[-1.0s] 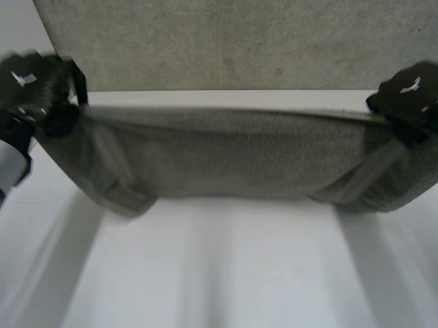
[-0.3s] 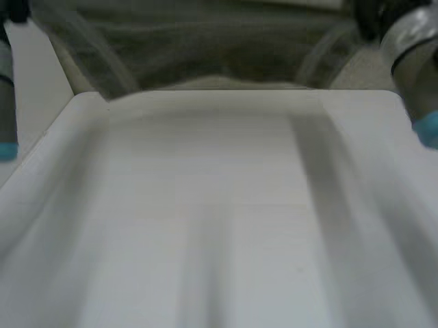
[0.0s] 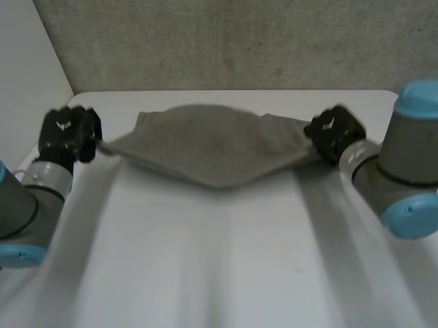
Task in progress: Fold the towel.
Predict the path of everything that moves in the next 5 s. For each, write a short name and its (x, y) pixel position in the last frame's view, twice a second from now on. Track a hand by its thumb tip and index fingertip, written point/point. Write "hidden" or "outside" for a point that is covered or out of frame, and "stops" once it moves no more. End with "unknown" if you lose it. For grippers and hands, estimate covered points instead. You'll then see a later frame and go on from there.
gray towel: (213, 142) (224, 152) (235, 168) (238, 180) (238, 171) (236, 175) (231, 174) (240, 177) (270, 183) (247, 184) (239, 182)
left robot hand: (94, 144)/(101, 142) (90, 157)/(94, 154) (74, 162)/(81, 159) (93, 159)/(100, 156) (118, 141)/(122, 117) (126, 156)/(127, 97) (123, 166)/(122, 100) (122, 172)/(119, 103) (123, 173)/(120, 103) (130, 174)/(129, 104) (140, 178)/(142, 107)
right robot hand: (318, 148)/(307, 138) (331, 184)/(321, 171) (360, 209)/(345, 200) (365, 173)/(352, 163) (347, 139)/(333, 114) (356, 157)/(333, 114) (357, 178)/(341, 148) (358, 169)/(346, 146) (358, 115)/(347, 92) (314, 171)/(293, 133) (313, 189)/(299, 169)

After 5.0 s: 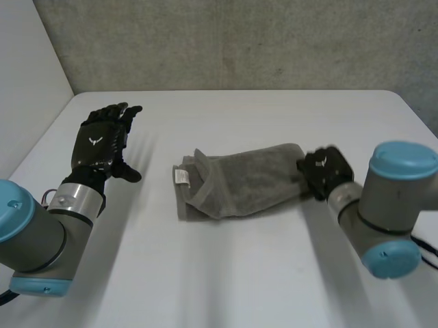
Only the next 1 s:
gray towel: (239, 182) (203, 183) (208, 188)
left robot hand: (140, 178)/(142, 107) (133, 170)/(132, 97) (182, 187)/(189, 120)
right robot hand: (313, 189)/(299, 169) (153, 220)/(142, 211) (248, 182)/(226, 122)

